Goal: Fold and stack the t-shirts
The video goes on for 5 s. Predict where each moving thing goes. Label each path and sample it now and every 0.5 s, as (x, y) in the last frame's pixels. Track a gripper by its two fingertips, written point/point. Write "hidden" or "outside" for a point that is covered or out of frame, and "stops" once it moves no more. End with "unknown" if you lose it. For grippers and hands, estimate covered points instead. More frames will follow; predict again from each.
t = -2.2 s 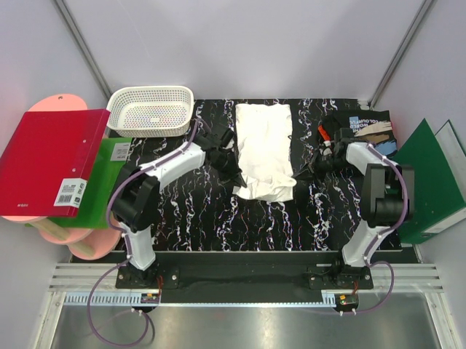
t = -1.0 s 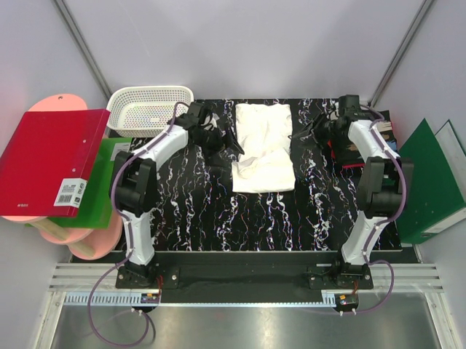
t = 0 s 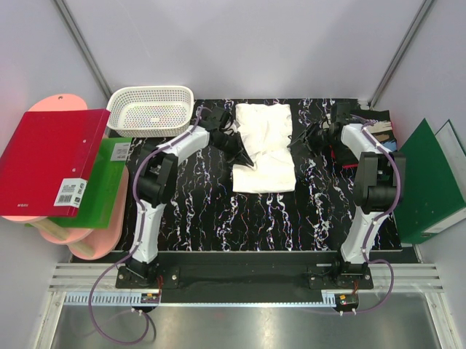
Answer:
robot's left gripper: (253, 165)/(253, 165) (249, 152)/(263, 139) (239, 143)/(239, 143) (255, 174)/(255, 174) (241, 158)/(241, 158) (222, 175)/(235, 162) (232, 192)/(248, 180) (243, 187)/(243, 187) (243, 188)/(243, 188) (238, 205)/(238, 205) (253, 169)/(253, 169)
robot's right gripper: (288, 147)/(293, 154) (288, 149)/(293, 156) (285, 155)/(285, 155) (266, 173)/(266, 173) (273, 166)/(273, 166) (295, 165)/(304, 174) (293, 188)/(302, 197) (284, 182)/(291, 189) (285, 188)/(285, 188) (291, 204)/(291, 204) (289, 164)/(289, 164)

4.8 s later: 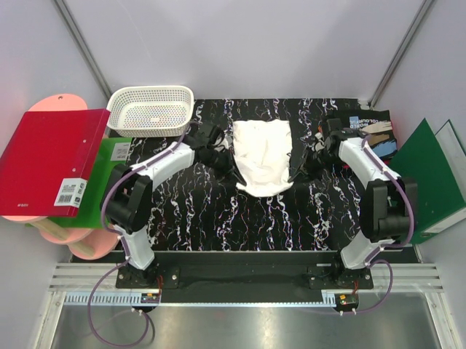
white t-shirt with blue flower print: (263, 158) (263, 142) (259, 123) (259, 114) (257, 113) (257, 113) (257, 113) (257, 113) (255, 114) (254, 117) (253, 140)
robot's left gripper: (245, 184)/(245, 184) (253, 155)/(253, 155) (245, 108)/(245, 108) (243, 98)/(243, 98) (236, 98)/(230, 80) (239, 96)/(238, 77) (226, 136)/(240, 123) (221, 142)/(236, 130) (235, 134)/(238, 129) (240, 134)/(240, 134) (237, 157)/(237, 157)
robot's right gripper: (290, 183)/(290, 183) (284, 147)/(284, 147) (283, 120)/(283, 120) (285, 108)/(285, 108) (287, 91)/(299, 102) (292, 99)/(306, 112) (288, 127)/(304, 138) (284, 111)/(299, 123) (272, 110)/(282, 119) (273, 125)/(273, 125) (275, 143)/(275, 143)

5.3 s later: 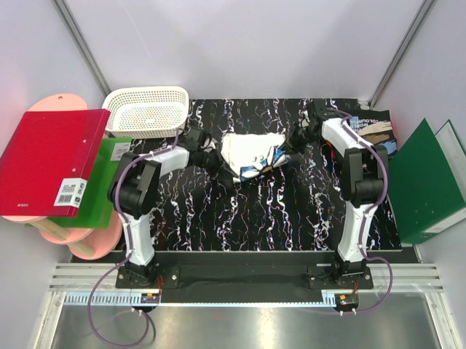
white t-shirt with blue flower print: (253, 155) (258, 171) (258, 171) (258, 171) (259, 170) (260, 170) stops
robot's left gripper: (237, 177)/(237, 177) (220, 194)/(236, 180) (220, 179)/(239, 169) (217, 166)/(237, 158) (232, 168)/(246, 162) (254, 154)/(254, 154) (245, 165)/(246, 165) (239, 166)/(252, 152) (227, 153)/(228, 153) (246, 178)/(246, 178) (259, 161)/(259, 161)
robot's right gripper: (277, 154)/(277, 154) (284, 165)/(299, 175) (283, 160)/(298, 168) (282, 159)/(296, 168) (280, 161)/(280, 161) (279, 160)/(279, 160) (279, 157)/(279, 157) (280, 155)/(288, 161) (300, 135)/(304, 137) (272, 177)/(272, 177) (269, 174)/(269, 174)

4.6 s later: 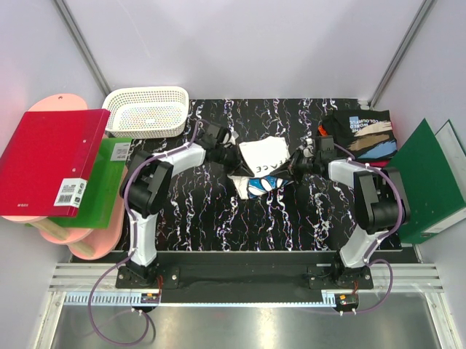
white t-shirt with blue flower print: (261, 167) (261, 167) (259, 167) (257, 168) (255, 169) (255, 169) (254, 169) (252, 168) (263, 160) (274, 151) (312, 122)
robot's left gripper: (254, 174)/(254, 174) (259, 163)/(259, 163) (236, 179)/(236, 179) (234, 167)/(234, 167) (211, 166)/(229, 157) (210, 189)/(229, 181) (213, 191)/(233, 184) (209, 192)/(229, 184) (204, 183)/(224, 175) stops
robot's right gripper: (271, 174)/(271, 174) (269, 177)/(269, 177) (272, 183)/(272, 183) (276, 180)/(276, 180) (292, 142)/(313, 150) (286, 164)/(306, 171) (276, 168)/(293, 178) (268, 163)/(279, 173) (259, 170)/(259, 170) (297, 147)/(297, 147) (326, 111)/(326, 111)

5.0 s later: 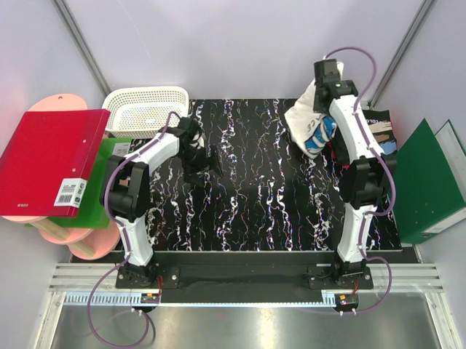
white t-shirt with blue flower print: (313, 121) (350, 125) (356, 125) (359, 125) stops
robot's right gripper: (326, 111)/(326, 111) (384, 124)/(384, 124) (378, 129)/(399, 136) (374, 103)/(396, 117) (355, 150)/(363, 172) (364, 144)/(364, 168) (383, 132)/(383, 156) (384, 134)/(385, 157) (380, 147)/(381, 165) (383, 151)/(383, 151) (379, 141)/(382, 160)

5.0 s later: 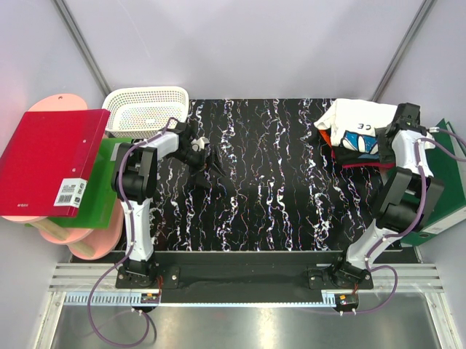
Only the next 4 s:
white t-shirt with blue flower print: (360, 126) (360, 126) (360, 126) (360, 127) (363, 135) (368, 142) (371, 144) stops
folded t-shirt stack with black printed top shirt: (360, 137) (360, 137) (360, 137) (360, 137) (363, 145) (367, 151) stops
dark green ring binder: (436, 184) (436, 184) (434, 184) (432, 184) (433, 185) (434, 190) (435, 194) stops
robot's right gripper: (379, 141)/(382, 160) (380, 152)/(380, 155) (377, 145)/(377, 145) (328, 96)/(328, 96) (310, 112)/(310, 112) (322, 115)/(322, 115) (305, 86)/(305, 86) (311, 144)/(311, 144) (321, 158)/(321, 158)

